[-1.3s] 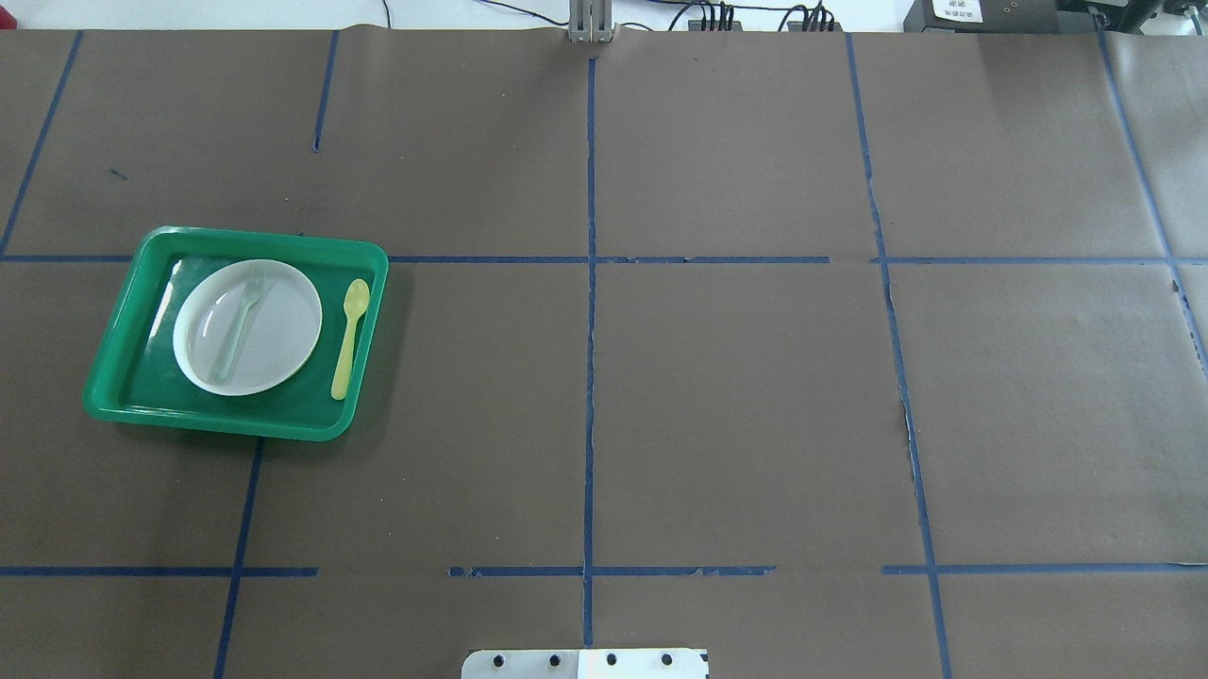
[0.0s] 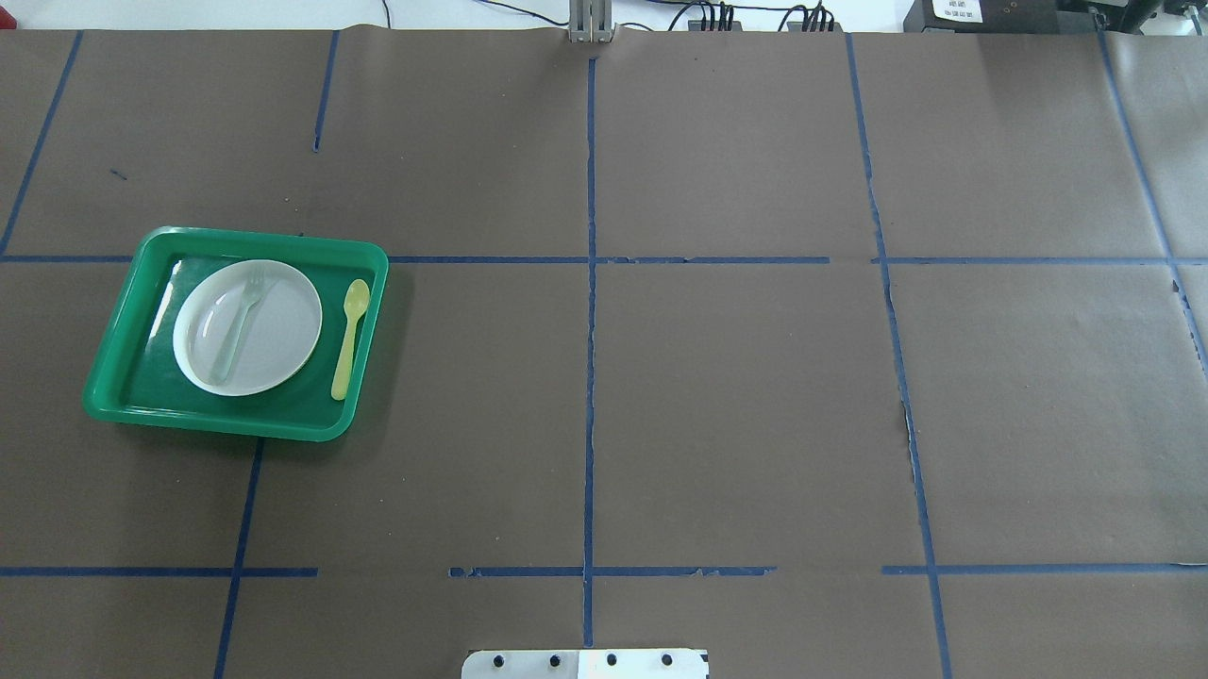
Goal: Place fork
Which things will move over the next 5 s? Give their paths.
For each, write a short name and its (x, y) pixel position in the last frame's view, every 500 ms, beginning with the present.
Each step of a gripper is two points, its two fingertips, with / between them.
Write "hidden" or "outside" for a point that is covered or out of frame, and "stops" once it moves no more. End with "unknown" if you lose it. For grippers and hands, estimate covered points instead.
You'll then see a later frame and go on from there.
pale green plastic fork: (240, 326) (240, 326) (240, 326) (240, 326) (240, 326) (241, 326) (240, 322) (211, 307) (170, 301) (142, 302) (162, 313)
robot's left gripper: outside (71, 268)/(145, 273) (171, 303)/(240, 306) (204, 316)/(265, 319) (214, 319)/(264, 322) (227, 322)/(256, 324) (239, 321)/(250, 322) (219, 309)/(230, 309) (153, 290)/(165, 291) (137, 299)/(148, 299) (120, 301)/(168, 305)

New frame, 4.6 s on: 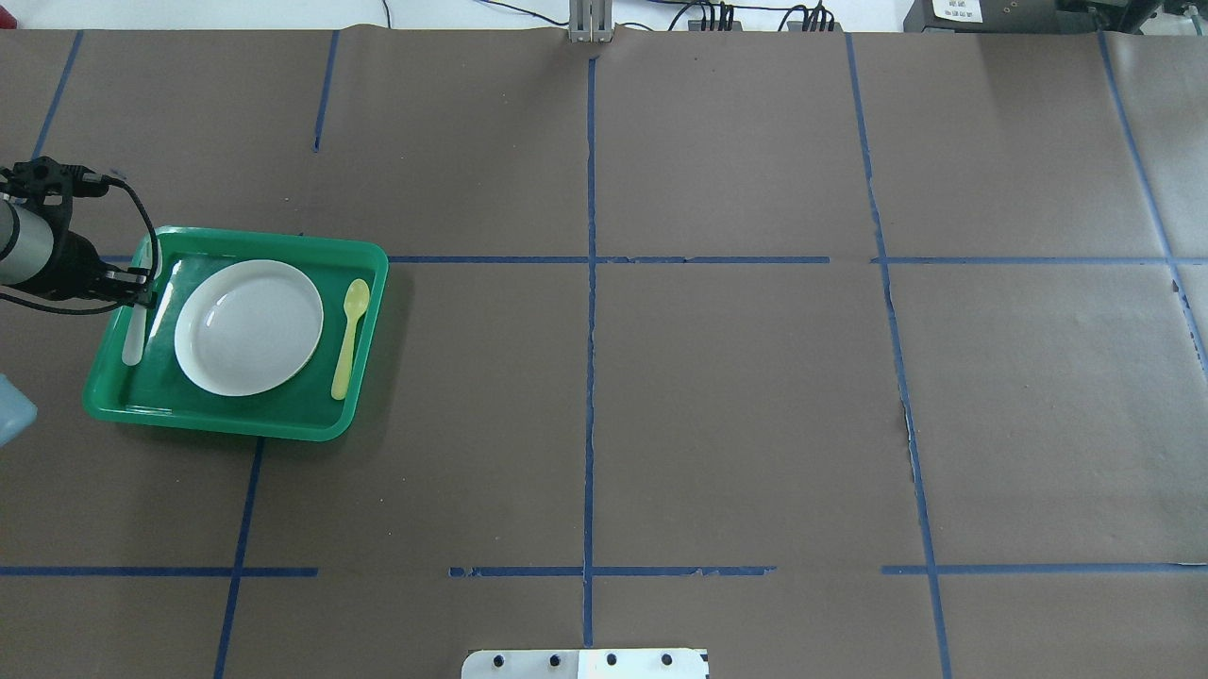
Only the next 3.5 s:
robot's left gripper: (137, 299)/(149, 300) (112, 301)/(169, 306) (2, 263)/(71, 275) outside outside outside stops

